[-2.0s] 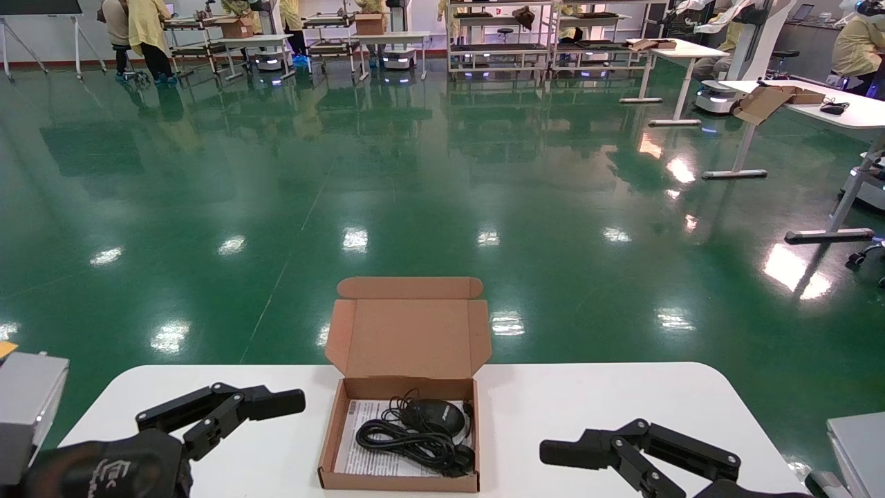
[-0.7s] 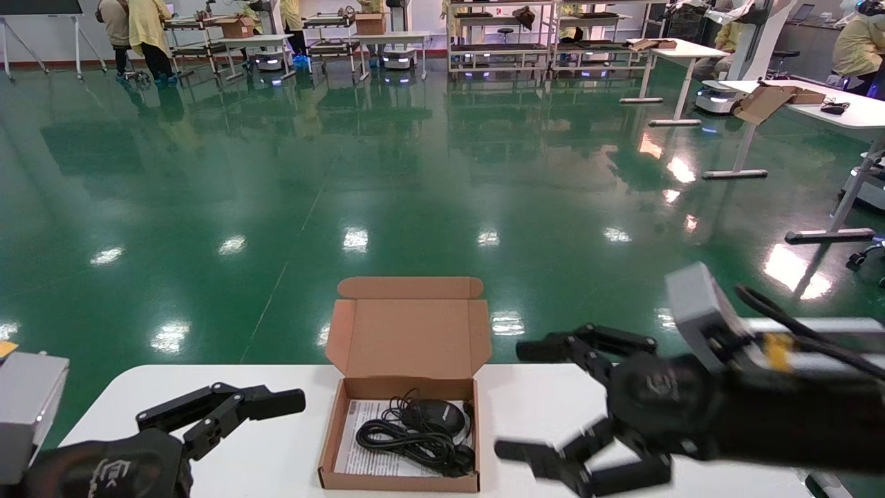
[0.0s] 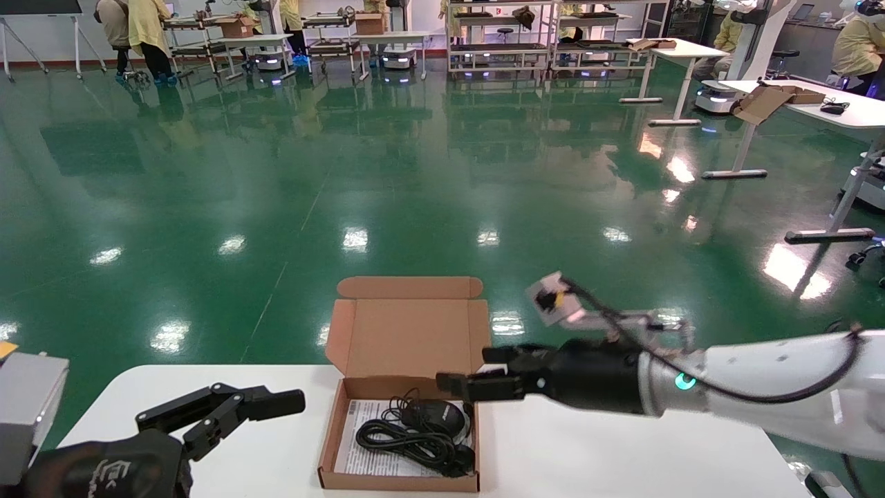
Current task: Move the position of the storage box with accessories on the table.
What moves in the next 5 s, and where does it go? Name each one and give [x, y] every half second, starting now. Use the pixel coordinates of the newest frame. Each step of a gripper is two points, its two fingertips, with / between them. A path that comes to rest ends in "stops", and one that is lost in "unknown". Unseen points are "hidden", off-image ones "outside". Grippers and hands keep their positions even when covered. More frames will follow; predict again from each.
open cardboard box with accessories: [405, 385] [405, 385] [405, 385] [405, 385] [405, 385] [405, 385] [405, 385] [406, 385] [406, 385] [412, 380] [425, 368]
robot's right gripper: [447, 381]/[480, 356] [475, 383]/[509, 364] [527, 366]/[566, 369] [484, 375]/[526, 380] [463, 407]/[506, 410] [461, 427]/[504, 429] [462, 438]/[506, 441] [464, 445]/[505, 447] [468, 453]/[496, 454] [476, 453]/[486, 453] [486, 444]/[490, 444]

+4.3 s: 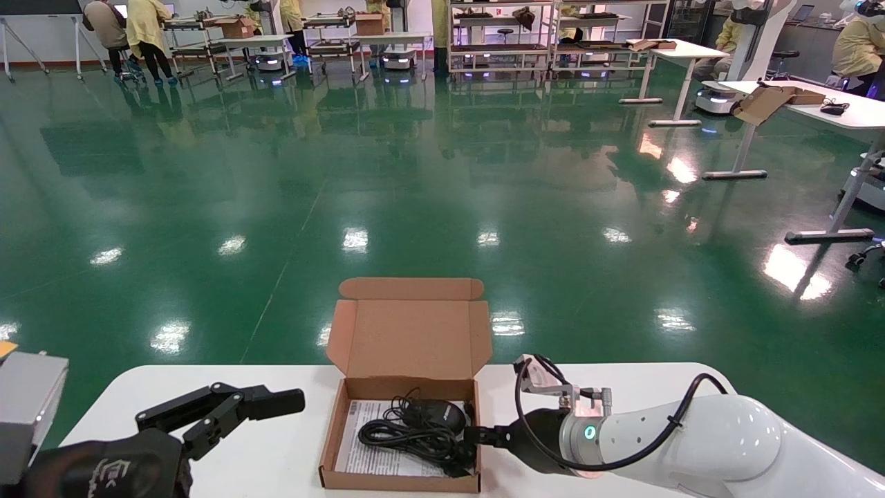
open cardboard box with accessories: [407, 385] [419, 373] [432, 361] [445, 349] [497, 260] [555, 218] [614, 263] [673, 307] [695, 335] [686, 350] [675, 360]
robot's right gripper: [472, 454]/[488, 455] [482, 450]/[487, 450] [498, 430]/[500, 430] [531, 380]/[533, 380] [582, 296]/[584, 296] [644, 252]/[647, 252] [718, 282]/[721, 282] [770, 351]/[773, 351] [789, 382]/[792, 383] [769, 405]/[772, 405] [767, 420]/[769, 420]

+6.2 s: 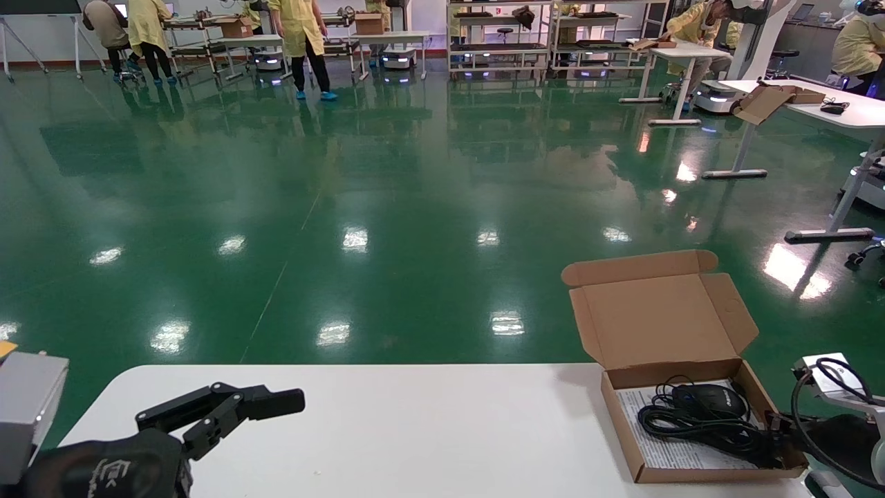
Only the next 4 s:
robot's right gripper: [771, 419]/[774, 418] [769, 411]/[781, 410] [753, 369]/[786, 367] [700, 289]/[745, 298] [682, 264]/[726, 279] [627, 274]/[665, 282] [582, 297]/[614, 288] [554, 375]/[578, 330] outside/[557, 463]

